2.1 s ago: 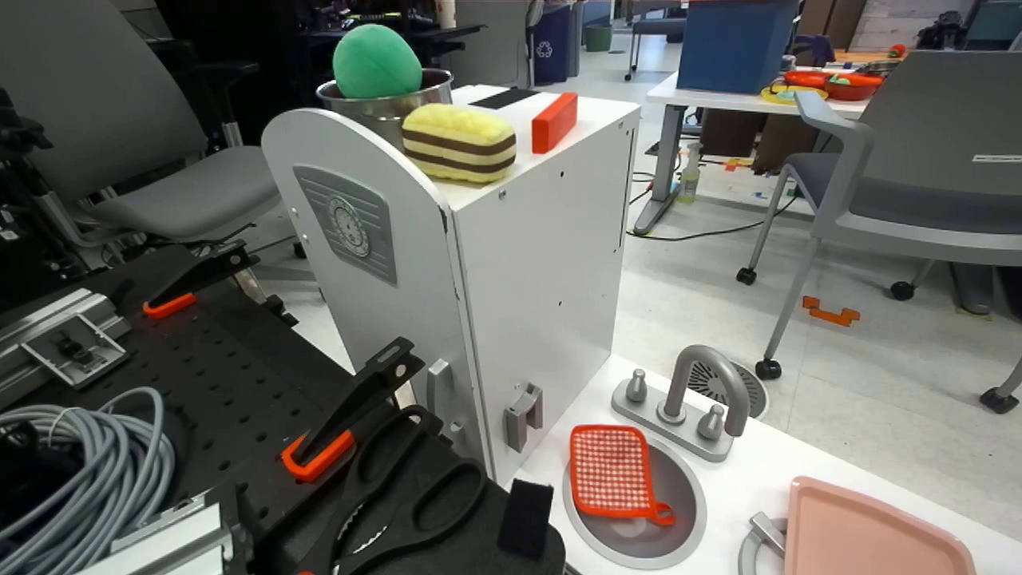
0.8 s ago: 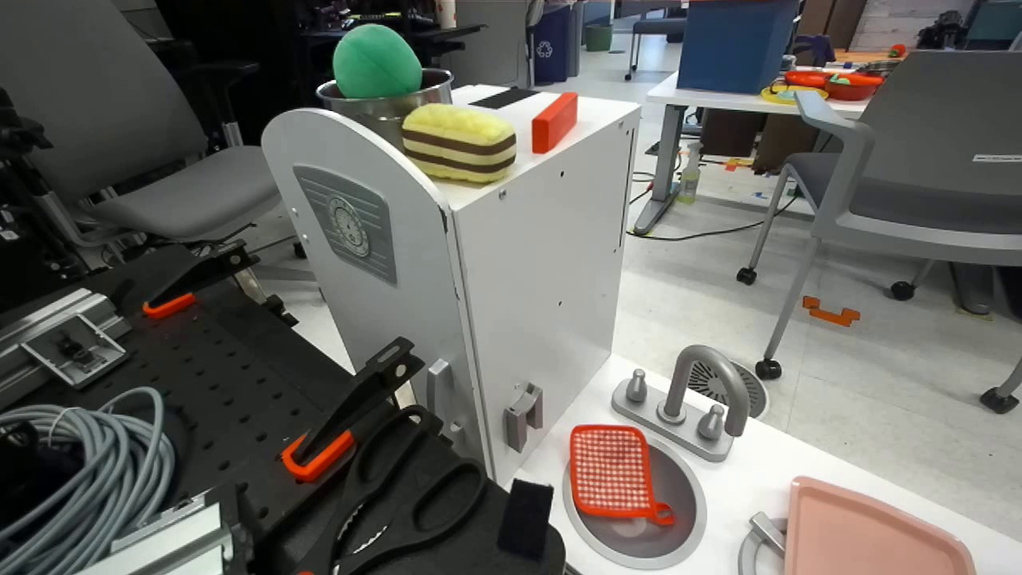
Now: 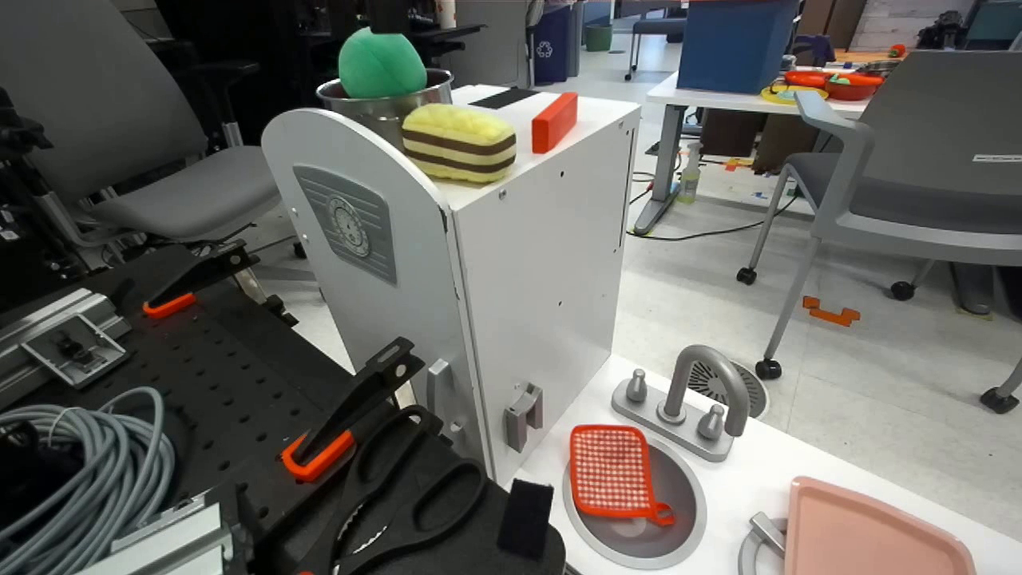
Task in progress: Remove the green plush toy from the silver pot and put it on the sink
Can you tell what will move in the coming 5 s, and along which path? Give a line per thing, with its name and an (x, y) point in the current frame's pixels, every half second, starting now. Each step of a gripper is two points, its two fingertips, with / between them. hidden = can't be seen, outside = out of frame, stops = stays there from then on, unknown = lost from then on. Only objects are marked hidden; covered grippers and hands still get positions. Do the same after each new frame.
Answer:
green plush toy: (382, 67) (380, 66) (380, 65) (383, 67) (385, 41) (388, 8) hidden hidden hidden hidden hidden
black robot gripper: (390, 32)/(347, 24) (403, 36)/(360, 28) (404, 49)/(364, 40) (396, 63)/(372, 53) outside outside outside outside outside outside outside

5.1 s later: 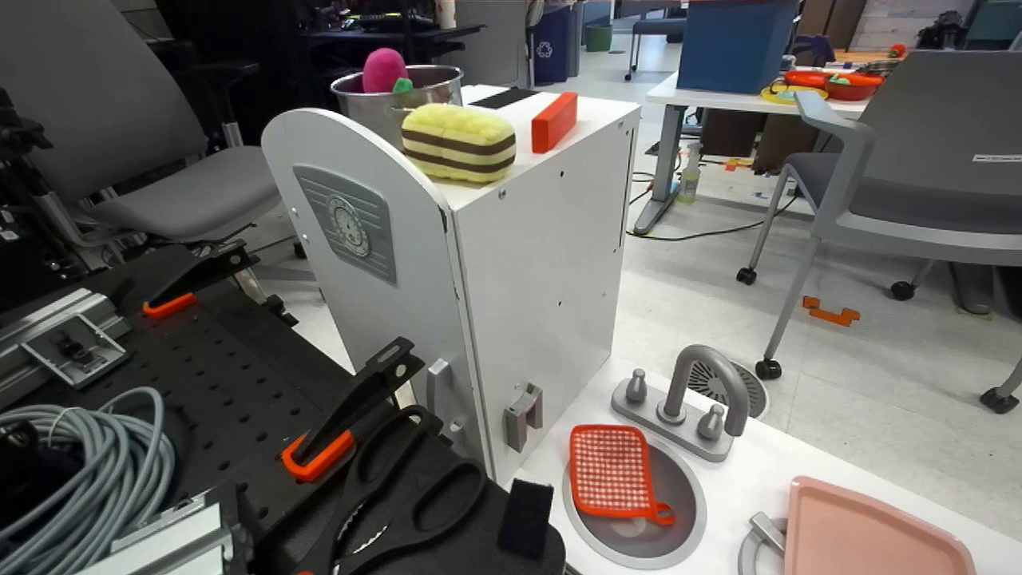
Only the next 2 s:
green plush toy: hidden hidden (650, 517) (707, 519) (720, 519)

